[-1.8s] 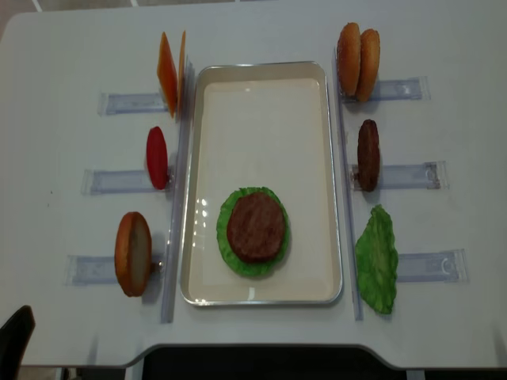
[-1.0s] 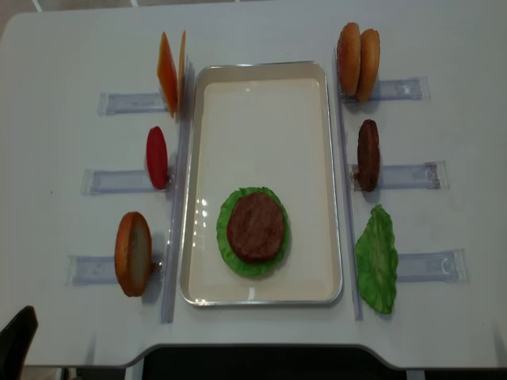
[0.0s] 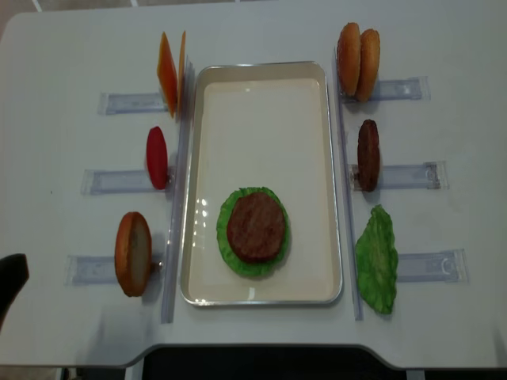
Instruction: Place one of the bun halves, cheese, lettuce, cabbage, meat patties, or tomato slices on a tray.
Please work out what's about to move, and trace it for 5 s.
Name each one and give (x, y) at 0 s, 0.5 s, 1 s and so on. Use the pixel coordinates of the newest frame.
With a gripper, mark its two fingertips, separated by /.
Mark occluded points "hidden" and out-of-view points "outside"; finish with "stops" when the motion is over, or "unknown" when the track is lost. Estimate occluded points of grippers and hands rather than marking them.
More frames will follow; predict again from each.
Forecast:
black robot gripper: (25, 256)/(0, 275) (42, 200)/(2, 222) (65, 138)/(13, 147) (87, 93)/(37, 101) (109, 51)/(64, 61) (131, 12)/(91, 23) (159, 23)/(119, 32) (187, 34)/(146, 42) (192, 40)/(151, 50) (198, 37)/(159, 48) (202, 40)/(164, 50)

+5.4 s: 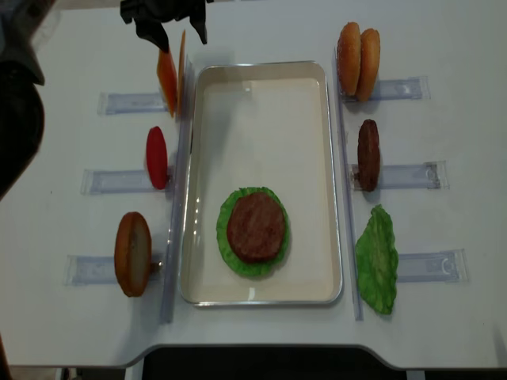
orange cheese slice: (181, 74) (181, 74) (181, 74) (181, 74) (181, 74) (180, 74) (179, 74) (173, 59) (165, 33) (158, 24) (165, 36)
black robot gripper: (205, 44)/(167, 53) (208, 58)/(171, 65) (204, 64)/(171, 70) (198, 68)/(171, 72) (193, 70)/(172, 73) (186, 73)/(174, 74) (181, 72)/(174, 72) (173, 58)/(167, 58) (163, 28)/(156, 28) (154, 15)/(147, 16) (158, 29)/(151, 31)

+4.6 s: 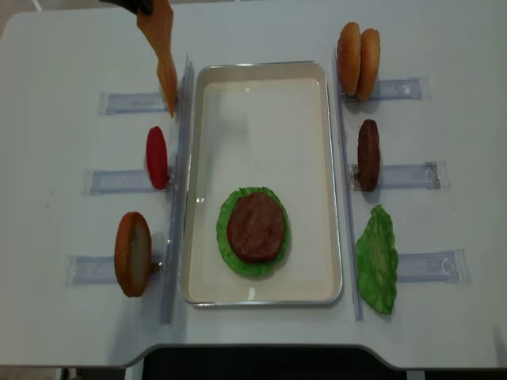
orange cheese slice: (155, 23) (168, 41) (202, 108) (247, 164) (276, 199) (274, 209) (267, 206) (265, 210) (265, 213) (264, 212) (263, 217)
black robot gripper: (151, 13)/(143, 15) (161, 36)/(153, 37) (195, 107)/(188, 107) (242, 164)/(234, 164) (270, 201)/(263, 202) (268, 213)/(261, 215) (260, 212)/(253, 213) (259, 216)/(252, 217) (258, 220)/(251, 221) (256, 219)/(249, 220) (253, 224)/(246, 226)

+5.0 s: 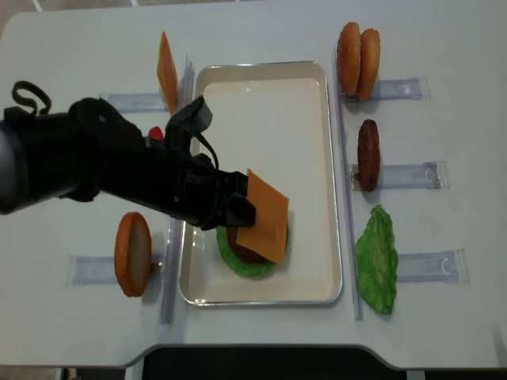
orange cheese slice: (263, 217) (256, 208) (255, 214) (253, 221) (251, 226) stops
black robot gripper: (253, 224)/(246, 226) (247, 216)/(240, 218) (252, 220)/(230, 225) (241, 226)/(211, 232) (214, 227)/(177, 229) (181, 218)/(138, 213) (145, 186)/(99, 183) (88, 142)/(41, 144) (51, 129)/(5, 133) (40, 165)/(0, 172) (32, 225)/(0, 237)

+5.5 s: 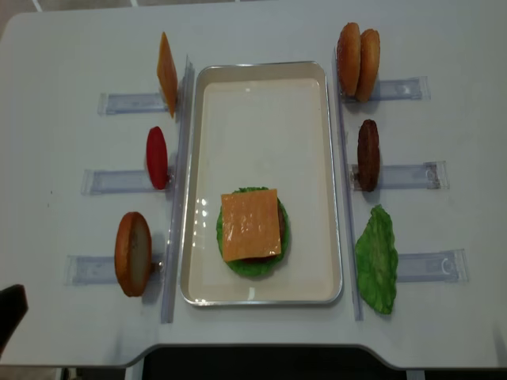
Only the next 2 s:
black robot gripper: (24, 287)/(0, 305) (33, 300)/(0, 324) (29, 302)/(0, 327) (29, 304)/(0, 330) (35, 305)/(0, 334)

